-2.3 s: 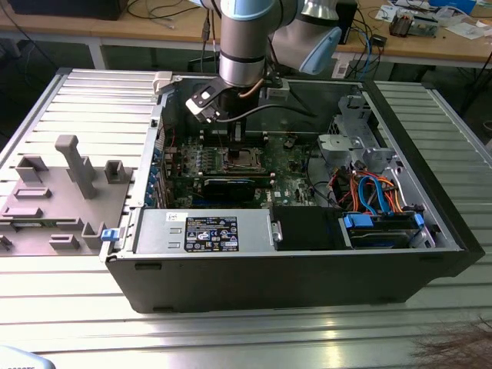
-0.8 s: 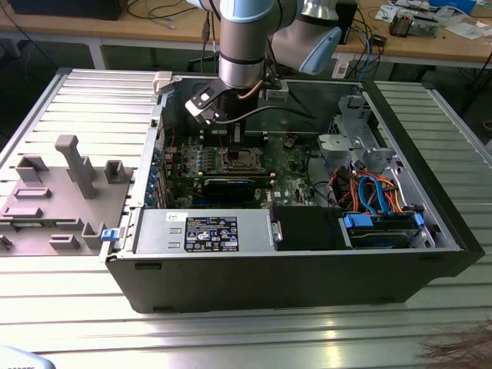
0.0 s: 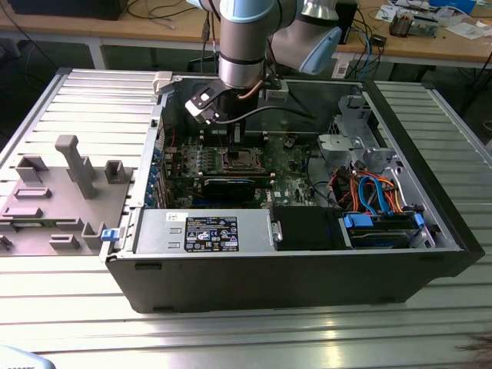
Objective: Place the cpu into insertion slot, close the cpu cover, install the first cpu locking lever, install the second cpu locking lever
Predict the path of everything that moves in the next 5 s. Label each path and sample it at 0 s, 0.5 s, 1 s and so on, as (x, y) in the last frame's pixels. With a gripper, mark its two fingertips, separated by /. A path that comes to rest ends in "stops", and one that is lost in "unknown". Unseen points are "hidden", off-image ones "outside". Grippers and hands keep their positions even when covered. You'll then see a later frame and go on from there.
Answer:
gripper: (232, 158)/(232, 158) (232, 158)/(232, 158) (232, 158)/(232, 158) (233, 155)/(233, 155) (237, 154)/(237, 154) (238, 154)/(238, 154) (239, 154)/(239, 154) (240, 154)/(240, 153) (242, 154)/(242, 153) (243, 152)/(243, 151) (243, 148)/(243, 148)

